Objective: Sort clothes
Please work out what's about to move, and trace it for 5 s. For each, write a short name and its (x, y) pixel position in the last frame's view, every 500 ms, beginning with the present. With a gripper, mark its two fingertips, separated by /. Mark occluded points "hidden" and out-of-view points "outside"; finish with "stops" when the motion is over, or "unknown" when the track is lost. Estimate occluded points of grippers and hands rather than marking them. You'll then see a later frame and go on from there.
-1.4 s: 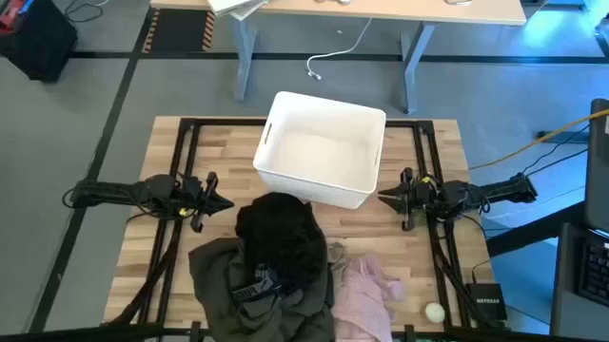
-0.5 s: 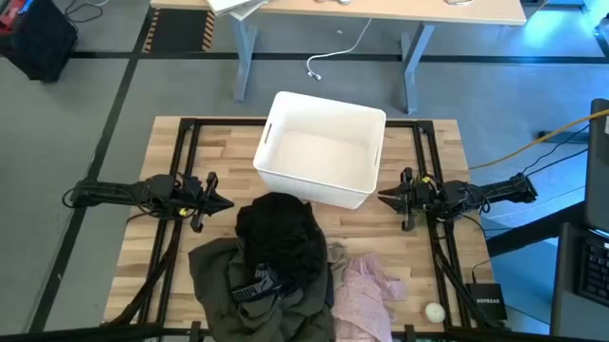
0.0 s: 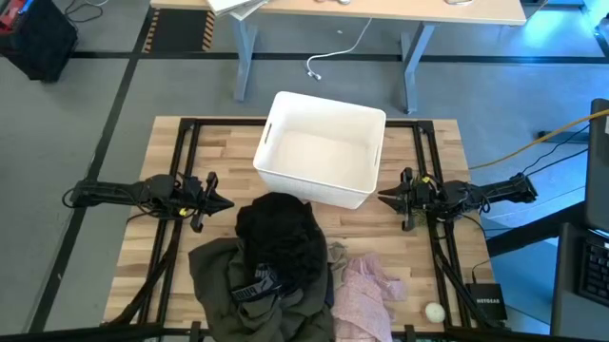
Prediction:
left gripper: (234, 203)/(234, 205) (234, 203)/(234, 205) (234, 203)/(234, 205) (234, 203)/(234, 205) (234, 201)/(234, 203) (226, 186)/(226, 188) stops
right gripper: (378, 192)/(378, 198) (378, 192)/(378, 198) (378, 192)/(378, 198) (378, 192)/(378, 198) (378, 192)/(378, 198) (384, 189)/(385, 194) (392, 185)/(395, 191) (360, 181)/(363, 193) (322, 180)/(321, 201) (303, 199)/(306, 232) (292, 212)/(297, 242)

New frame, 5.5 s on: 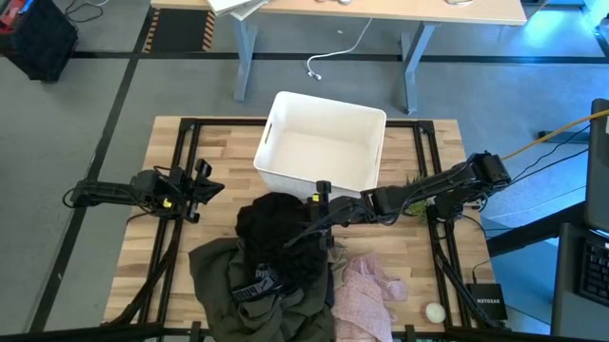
black garment: (281, 241) (281, 241) (281, 241) (281, 241) (281, 241) (281, 241) (281, 241) (281, 241) (280, 241) (278, 237) (278, 227)
right gripper: (292, 212)/(297, 242) (292, 212)/(297, 242) (292, 212)/(297, 242) (292, 213)/(296, 243) (291, 215)/(295, 245) (291, 217)/(295, 247) (290, 220)/(297, 249) (288, 231)/(300, 256) (289, 247)/(298, 260) (288, 241)/(292, 247) (293, 215)/(294, 220)

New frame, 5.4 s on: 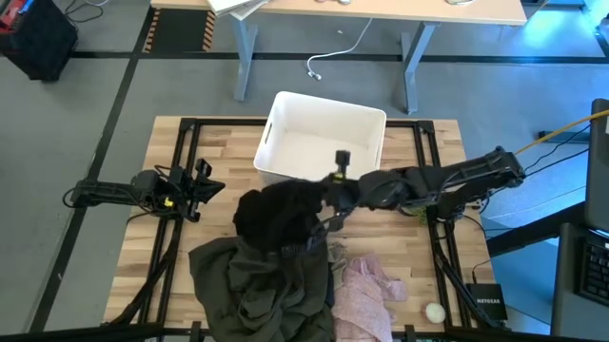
black garment: (279, 216) (295, 177) (321, 122) (341, 116) (326, 166) (325, 171) (324, 176) (323, 175) stops
right gripper: (300, 191)/(300, 196) (331, 128)/(329, 133) (389, 34)/(387, 39) (385, 8)/(383, 12) (310, 91)/(312, 95) (313, 115)/(320, 120) (315, 138)/(328, 144) (325, 166)/(336, 177) (336, 196)/(344, 211) (348, 225)/(352, 246) (337, 220)/(341, 241)

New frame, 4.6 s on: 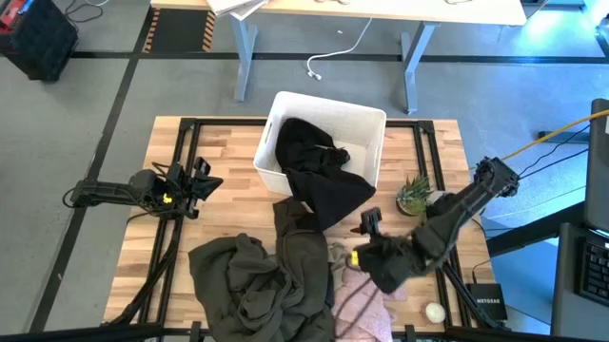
black garment: (321, 172) (321, 172) (321, 172) (321, 169) (321, 160) (319, 155) (317, 154) (317, 157) stops
right gripper: (350, 231)/(354, 253) (334, 218)/(338, 238) (318, 204)/(322, 224) (324, 205)/(326, 210) (339, 146)/(339, 151) (338, 114)/(337, 119) (335, 104)/(330, 115) (349, 99)/(335, 126) (349, 117)/(339, 142) (334, 173)/(334, 195) (317, 219)/(323, 238)

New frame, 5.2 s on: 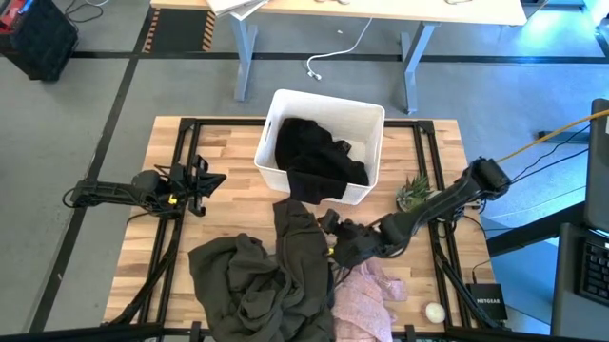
right gripper: (308, 226)/(314, 247) (306, 205)/(306, 226) (307, 192)/(306, 199) (313, 178)/(312, 183) (320, 151)/(319, 162) (319, 148)/(315, 174) (307, 195)/(309, 220) (296, 243)/(302, 267) (286, 281)/(297, 305) (284, 282)/(295, 308) (280, 282)/(290, 307)

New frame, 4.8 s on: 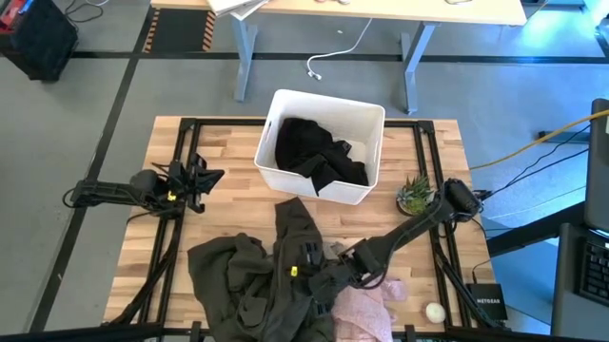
olive green garment: (266, 283) (266, 283) (264, 282) (262, 279) (266, 269) (269, 259) (266, 262) (263, 264) (259, 263) stops
right gripper: (283, 282)/(293, 309) (277, 282)/(286, 303) (273, 278)/(279, 291) (273, 257)/(276, 262) (290, 206)/(292, 211) (308, 178)/(310, 185) (291, 206)/(296, 218) (275, 235)/(282, 252) (262, 245)/(271, 265) (262, 239)/(270, 256) (269, 235)/(273, 244)

